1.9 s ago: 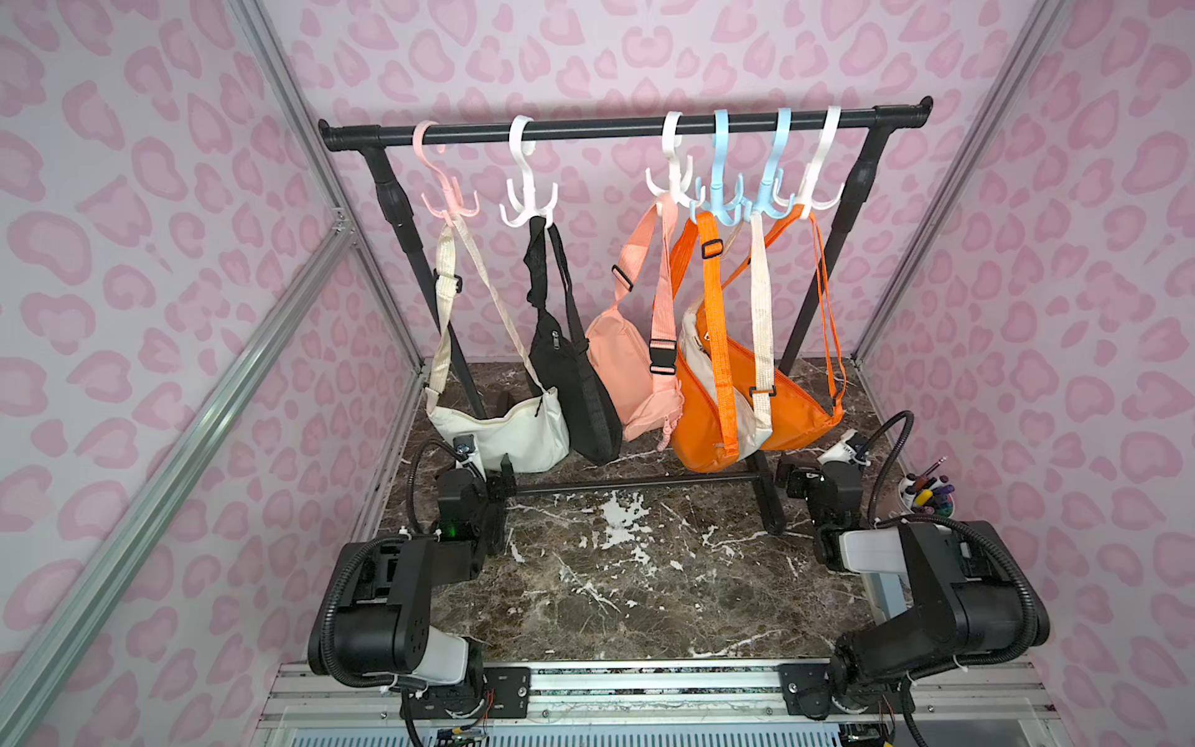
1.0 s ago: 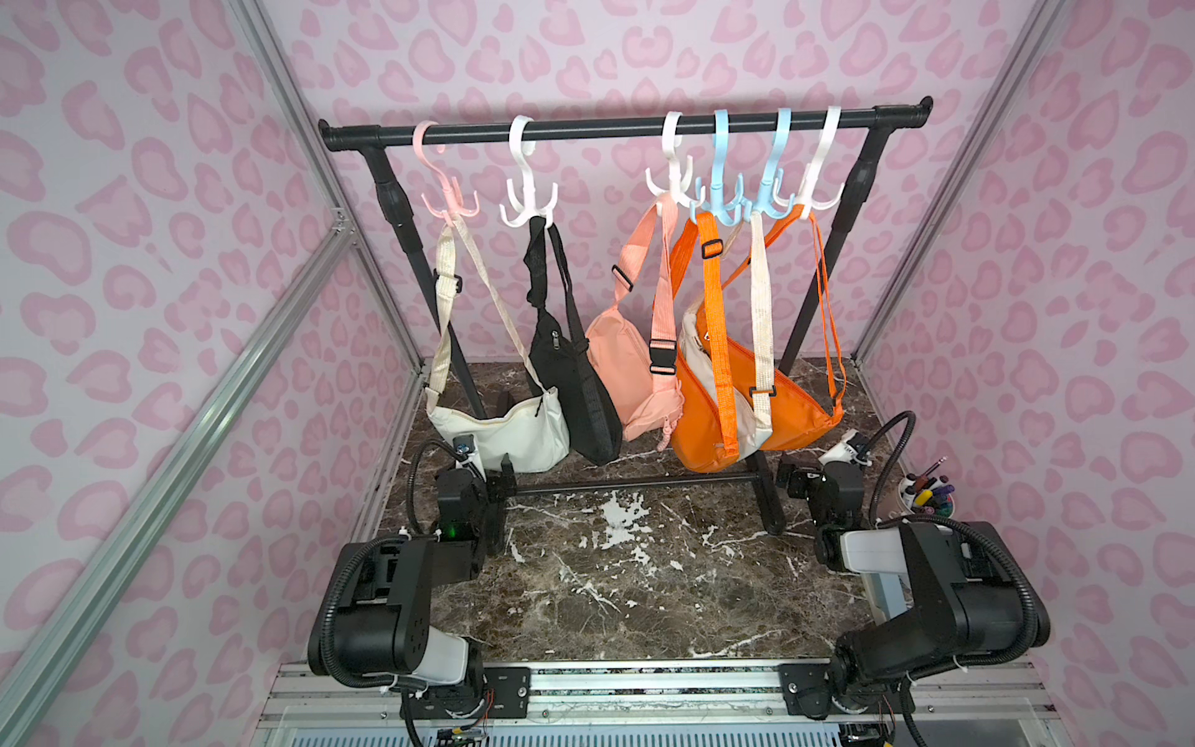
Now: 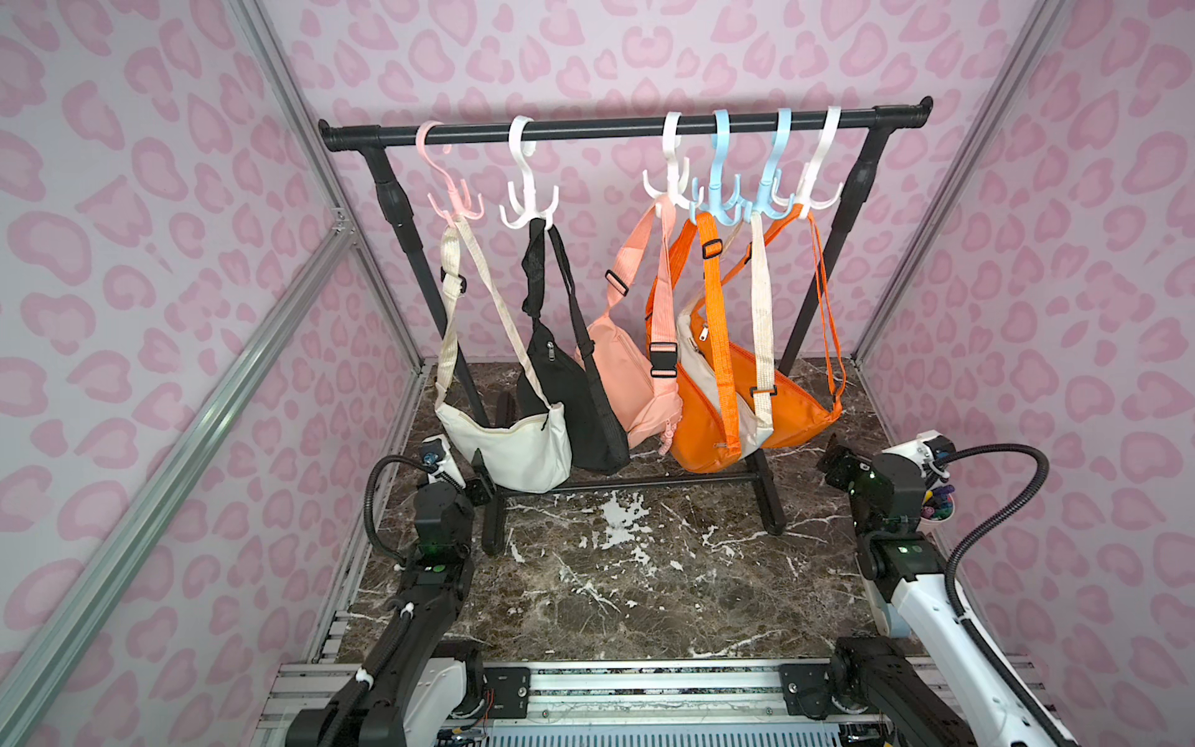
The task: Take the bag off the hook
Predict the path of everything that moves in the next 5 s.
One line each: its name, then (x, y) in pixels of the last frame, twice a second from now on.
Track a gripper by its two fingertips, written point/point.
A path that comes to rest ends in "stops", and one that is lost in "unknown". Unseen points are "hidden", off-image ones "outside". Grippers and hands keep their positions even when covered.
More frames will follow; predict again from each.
cream shoulder bag: (508, 439) (511, 439) (513, 439) (510, 441) (506, 439) (502, 439) (502, 428) (498, 413) (476, 398) (448, 381) (443, 369)
robot's left gripper: (443, 460)/(478, 451) (398, 396)/(443, 386) (421, 387)/(465, 385) (407, 366)/(449, 366) (414, 344)/(455, 350) (437, 344)/(451, 347) (443, 340)/(444, 340) (418, 312)/(420, 313) (372, 267)/(373, 267) (344, 220)/(345, 220) (333, 188)/(334, 188)
robot's right gripper: (832, 434)/(875, 452) (799, 408)/(842, 404) (611, 452)/(637, 422) (506, 389)/(528, 371) (501, 370)/(523, 356) (519, 366)/(527, 361) (522, 352)/(522, 352) (510, 328)/(510, 328) (497, 308)/(497, 308) (487, 285)/(487, 285) (473, 270)/(474, 270)

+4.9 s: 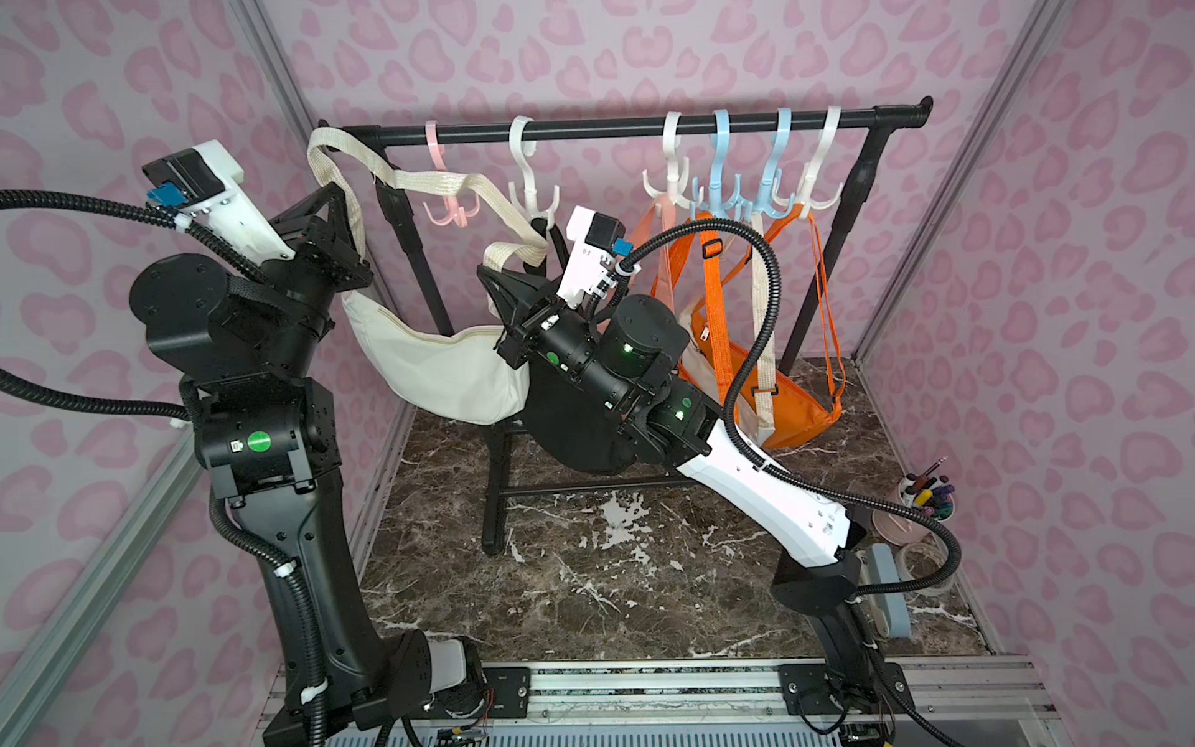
cream shoulder bag: (441, 359) (452, 411) (479, 460) (507, 510) (529, 553) (535, 576) (540, 598) stops
robot's left gripper: (335, 188)/(336, 188) (316, 236)/(317, 236) (401, 366)/(402, 366) (446, 454)/(446, 454) (451, 478)/(452, 477) (462, 478)/(463, 478) (457, 473)/(457, 473) (451, 483)/(457, 480) (447, 481)/(460, 474) (429, 486)/(471, 464) (425, 494)/(472, 467)
robot's right gripper: (475, 271)/(475, 271) (468, 338)/(468, 338) (519, 446)/(519, 446) (564, 515)/(565, 515) (591, 523)/(591, 522) (582, 535)/(582, 535) (579, 532)/(579, 531) (578, 543)/(579, 543) (570, 534)/(571, 534) (563, 533)/(579, 520) (564, 524)/(581, 510)

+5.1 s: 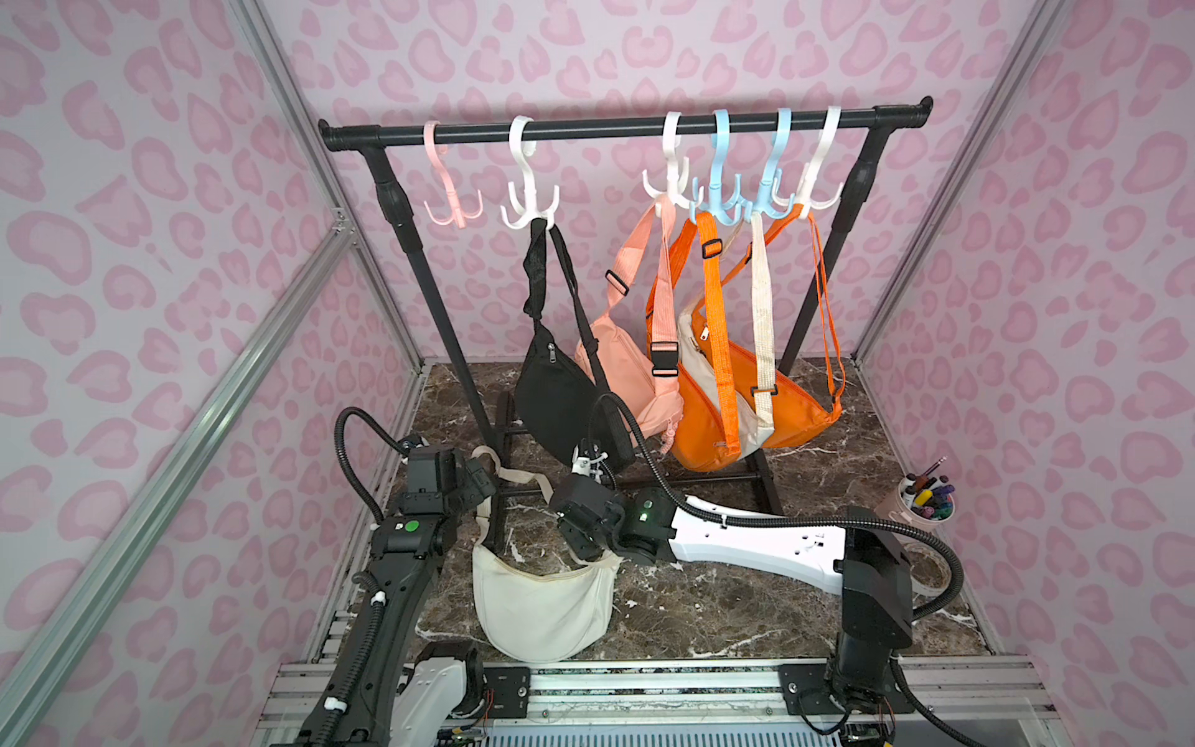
robot's left gripper: (429, 498)/(476, 471) (457, 518)/(496, 486) (482, 530)/(505, 490) (480, 499)/(495, 475) (470, 477)/(491, 453) (473, 425)/(501, 410) (503, 378)/(537, 378) (501, 341)/(537, 345) (503, 314)/(539, 318) (515, 298)/(548, 304) (522, 293)/(539, 296)
robot's right gripper: (563, 524)/(581, 510) (560, 519)/(577, 505) (562, 517)/(580, 503) (549, 518)/(568, 503) (546, 508)/(562, 495) (579, 446)/(596, 436) (621, 414)/(641, 405) (608, 420)/(627, 411) (591, 421)/(611, 411) (605, 403)/(613, 400) (602, 394)/(612, 391)

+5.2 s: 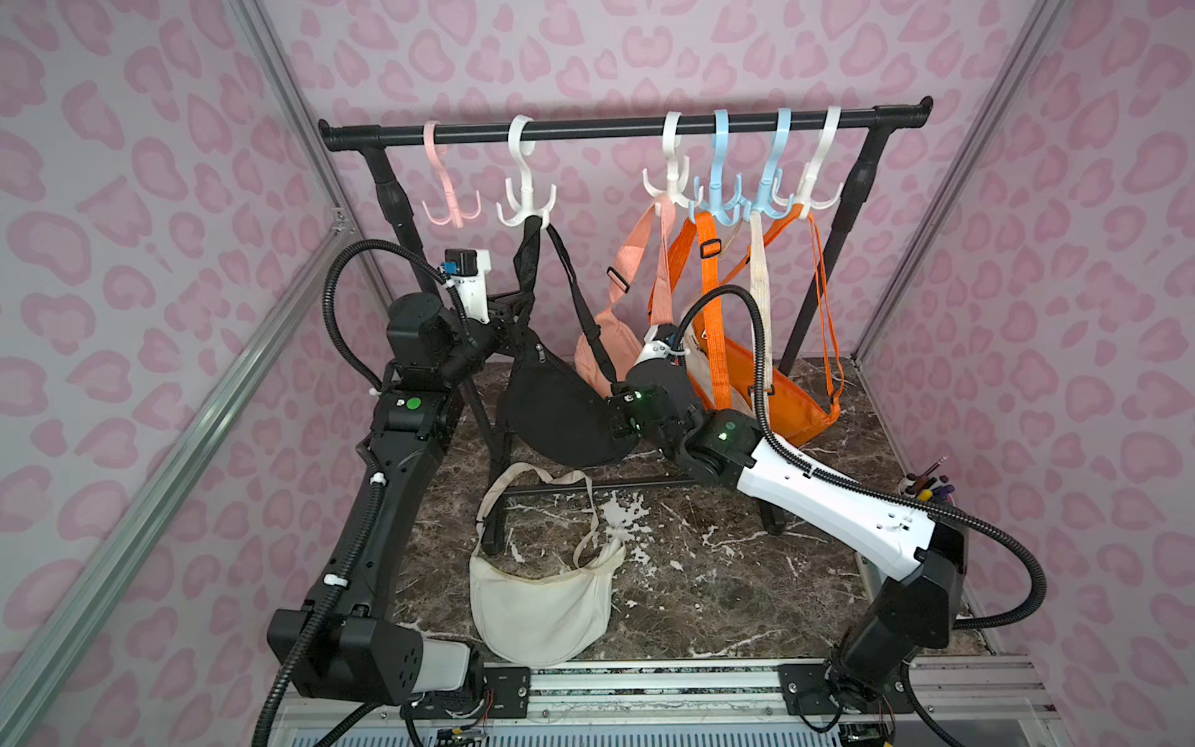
black shoulder bag: (566, 392) (563, 393) (563, 393) (570, 386) (575, 370) (583, 357) (584, 342) (586, 328) (587, 318) (587, 316) (577, 331)
robot's left gripper: (524, 294)/(533, 296) (523, 294)/(528, 295) (519, 293)/(520, 293) (511, 283)/(512, 283) (496, 267)/(497, 267) (476, 258)/(478, 258) (467, 246)/(469, 246) (463, 216)/(464, 216) (461, 199)/(462, 198) (455, 194)/(456, 194) (446, 199)/(448, 198)
robot's right gripper: (609, 388)/(611, 387) (598, 392)/(611, 388) (606, 387)/(607, 387) (613, 361)/(613, 361) (630, 309)/(631, 309) (661, 267)/(661, 267) (669, 231)/(669, 231) (685, 193)/(686, 193) (693, 163)/(693, 163) (686, 155)/(686, 155) (657, 177)/(657, 177)

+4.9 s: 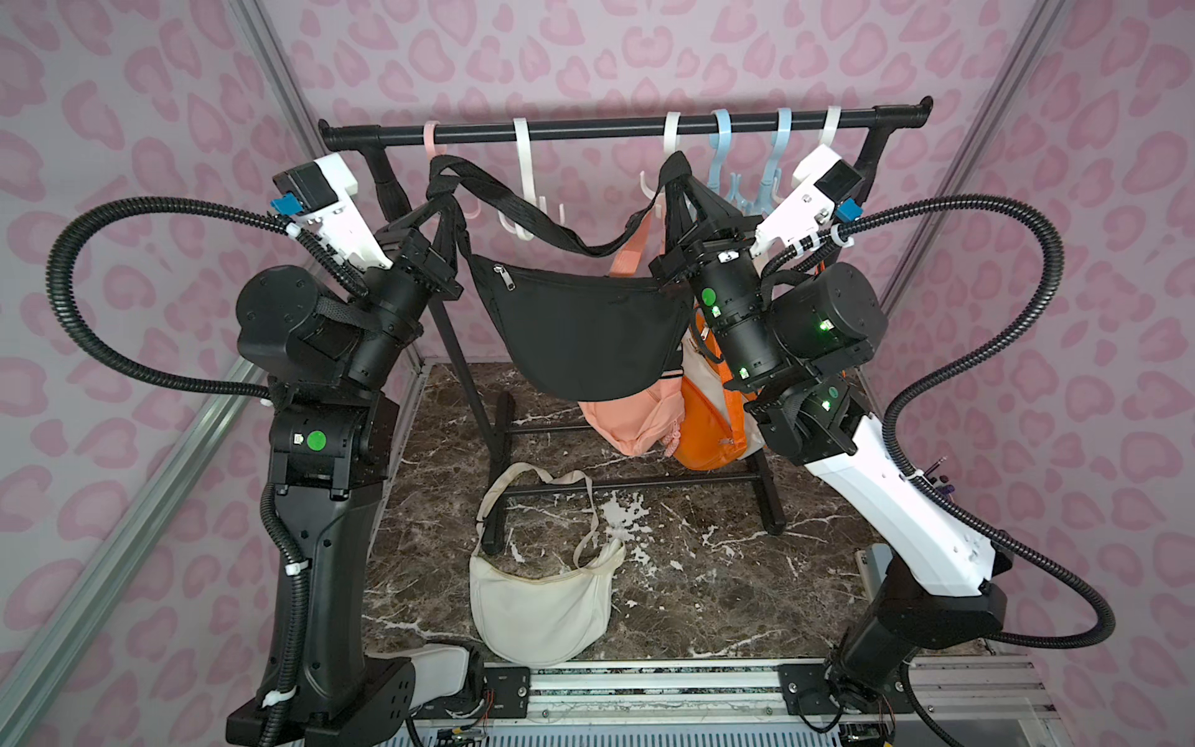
black shoulder bag: (581, 319) (562, 379) (556, 461) (566, 498) (575, 535) (584, 573) (583, 574) (588, 572) (580, 584) (574, 562) (581, 598)
robot's left gripper: (450, 198)/(451, 198) (443, 260)/(444, 260) (464, 362)/(465, 362) (487, 421)/(488, 421) (498, 465)/(499, 464) (496, 502)/(498, 502) (498, 518)/(499, 518) (486, 503)/(487, 502) (468, 519)/(469, 518) (459, 520)/(460, 520) (460, 533)/(461, 532)
robot's right gripper: (665, 171)/(665, 171) (634, 252)/(635, 252) (606, 370)/(607, 369) (621, 436)/(621, 436) (633, 477)/(633, 477) (622, 535)/(622, 535) (659, 503)/(659, 502) (692, 482)/(692, 482) (658, 515)/(658, 515) (677, 505)/(677, 505) (676, 512)/(676, 511)

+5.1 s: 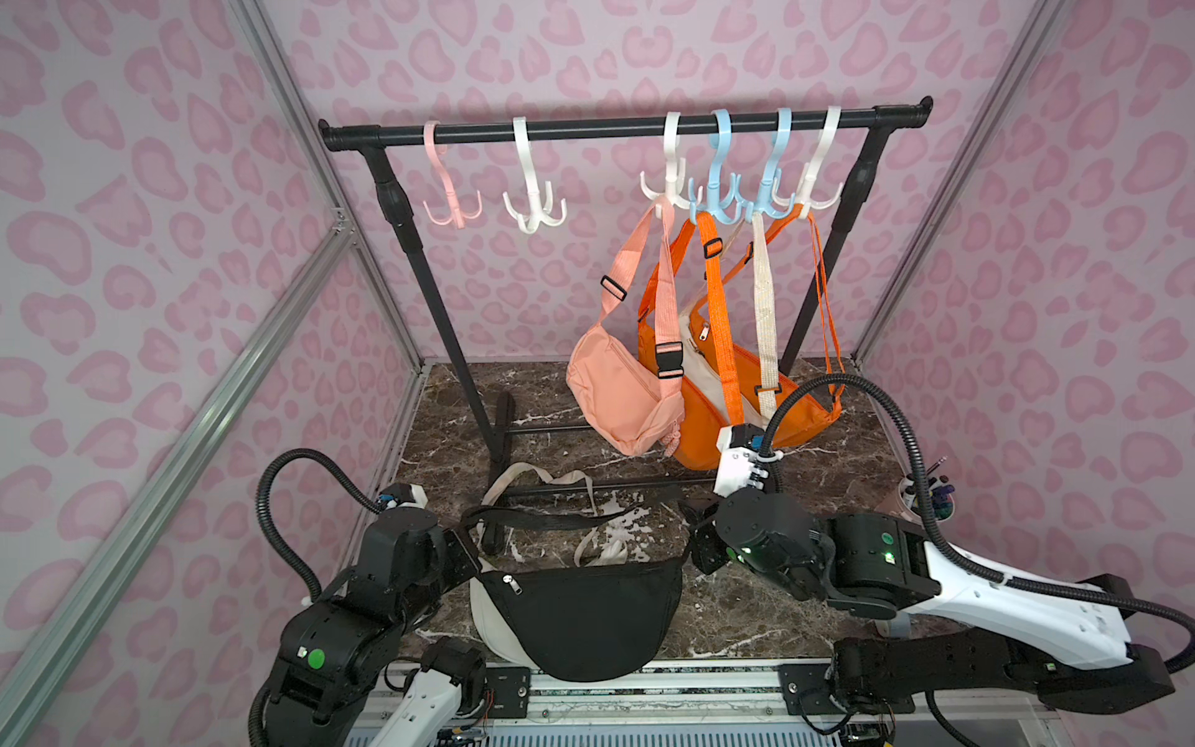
robot's left gripper: (468, 537)/(469, 536) (483, 529)/(484, 528) (481, 507)/(482, 506) (484, 511)/(485, 511) (493, 501)/(494, 501) (478, 514)/(511, 494) (465, 514)/(509, 487) (467, 508)/(510, 481) (500, 522)/(532, 488) (510, 510)/(536, 481) (503, 487)/(533, 462)
robot's right gripper: (677, 506)/(677, 506) (678, 500)/(679, 500) (651, 497)/(651, 497) (647, 499)/(647, 499) (648, 507)/(648, 507) (643, 515)/(655, 513) (640, 510)/(663, 504) (639, 504)/(662, 498) (637, 502)/(660, 496) (636, 501)/(659, 495) (635, 487)/(657, 481)

